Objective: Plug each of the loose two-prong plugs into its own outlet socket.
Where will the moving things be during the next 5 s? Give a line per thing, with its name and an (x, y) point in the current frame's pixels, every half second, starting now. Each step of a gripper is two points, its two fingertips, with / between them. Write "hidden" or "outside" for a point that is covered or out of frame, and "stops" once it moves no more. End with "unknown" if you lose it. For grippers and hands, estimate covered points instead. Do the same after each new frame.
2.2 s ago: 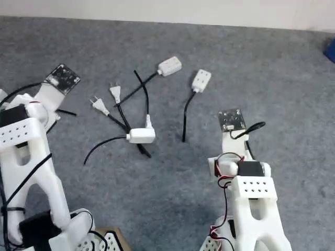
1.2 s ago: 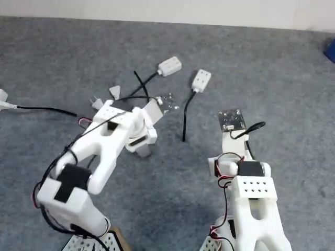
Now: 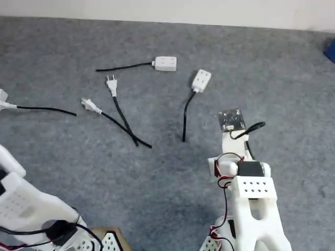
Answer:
white outlet socket with curved black cord: (201, 81) (201, 81) (201, 81) (201, 81) (201, 81) (201, 81) (200, 80) (198, 78) (197, 78) hidden (178, 94)
left white gripper: outside outside (46, 126)/(35, 118) (118, 100)/(108, 93) (141, 94)/(131, 86) (165, 87)/(155, 80) (186, 86)/(175, 78) (198, 91)/(185, 82) (196, 97)/(184, 87) (188, 107)/(178, 95) (177, 108)/(167, 97)
right white gripper: (216, 167)/(226, 166) (215, 168)/(225, 166) (215, 168)/(225, 166) (215, 168)/(225, 166) (215, 168)/(225, 166) (215, 168)/(225, 166) (224, 166)/(235, 166) (237, 164)/(248, 165) stops

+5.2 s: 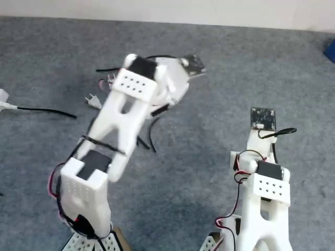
white outlet socket with curved black cord: (178, 94) (194, 103) (210, 111) (220, 117) (221, 118) (221, 118) (225, 120) (227, 122) (228, 124) (231, 127) hidden
left white gripper: (173, 109)/(163, 97) (180, 108)/(171, 97) (188, 107)/(179, 97) (196, 107)/(188, 98) (204, 109)/(197, 100) (205, 117)/(199, 109) (213, 120)/(207, 112) (218, 121)/(211, 113) (213, 117)/(207, 109) (205, 113)/(198, 104) (195, 110)/(189, 101)
right white gripper: (236, 162)/(247, 163) (234, 162)/(245, 163) (233, 162)/(243, 162) (252, 164)/(261, 167) (301, 172)/(309, 178) outside outside outside outside outside outside

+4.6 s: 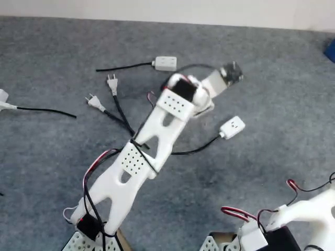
white outlet socket with curved black cord: (232, 128) hidden hidden hidden hidden hidden hidden (164, 197) (168, 205) hidden hidden
left white gripper: (203, 112)/(197, 104) (193, 110)/(187, 101) (184, 108)/(176, 98) (174, 106)/(166, 95) (158, 157)/(152, 145) (151, 181)/(144, 169) (146, 195)/(140, 183) (146, 194)/(139, 182) (151, 203)/(146, 193) (157, 215)/(156, 206) (157, 215)/(156, 207)
right white gripper: outside outside outside (258, 158)/(269, 161) (225, 158)/(237, 156) (226, 168)/(237, 166) (226, 174)/(237, 172) (225, 174)/(236, 172) (227, 173)/(238, 172) stops

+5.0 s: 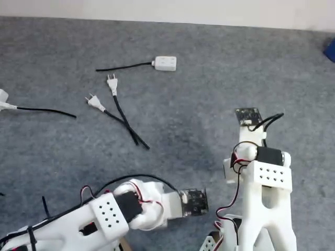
white outlet socket with curved black cord: hidden (169, 184) (169, 183) (169, 182) (169, 182) (169, 182) (169, 183) (168, 182) (164, 179) (163, 177) (163, 180)
left white gripper: (157, 215)/(156, 207) (155, 200)/(153, 191) (137, 185)/(132, 177) (118, 171)/(111, 164) (121, 164)/(113, 156) (146, 172)/(140, 161) (172, 188)/(167, 172) (174, 192)/(170, 174) (171, 184)/(167, 167) (167, 167)/(163, 153) (161, 167)/(158, 153)
right white gripper: (228, 173)/(239, 172) (229, 172)/(240, 170) (231, 172)/(242, 171) (233, 172)/(244, 172) (249, 169)/(259, 170) (285, 177)/(293, 182) (316, 195)/(322, 204) stops

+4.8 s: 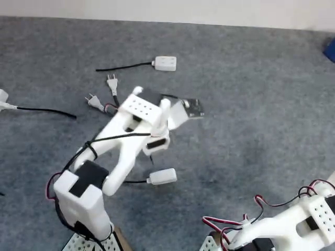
white outlet socket with curved black cord: (163, 177) (164, 185) (165, 190) (165, 192) (165, 192) (147, 178) (142, 163) (154, 171) (158, 172) stops
left white gripper: (159, 159)/(154, 144) (166, 180)/(163, 166) (167, 195)/(165, 180) (169, 201)/(168, 184) (168, 203)/(169, 184) (149, 188)/(150, 170) (143, 172)/(143, 155) (155, 180)/(155, 164) (159, 186)/(160, 165) (130, 157)/(123, 139) (81, 104)/(60, 97)
right white gripper: (316, 196)/(322, 204) (316, 196)/(322, 204) (316, 195)/(321, 204) (316, 195)/(321, 203) (316, 195)/(321, 203) (316, 195)/(321, 203) (267, 181)/(278, 185) (261, 180)/(271, 183) (261, 180)/(271, 183) (247, 167)/(258, 167) (223, 144)/(237, 140)

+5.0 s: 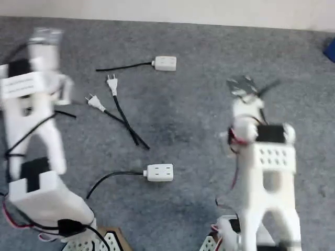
white two-prong plug with black cord: (95, 103) (95, 103) (95, 103) hidden hidden hidden hidden hidden (149, 67) hidden hidden
left white gripper: (81, 104)/(60, 97) (40, 139)/(18, 136) (50, 156)/(30, 154) (45, 157)/(29, 157) (39, 159)/(27, 159) (36, 159)/(26, 161) (36, 159)/(27, 161) (37, 159)/(28, 161) (53, 156)/(44, 157) (67, 152)/(58, 152) (77, 152)/(68, 151)
right white gripper: (223, 144)/(237, 140) (135, 112)/(147, 105) (111, 113)/(124, 103) (105, 113)/(116, 103) (98, 114)/(109, 103) (95, 113)/(104, 103) (101, 110)/(108, 103) (114, 104)/(122, 98) (155, 92)/(164, 87) (183, 154)/(191, 150) (202, 147)/(210, 143)

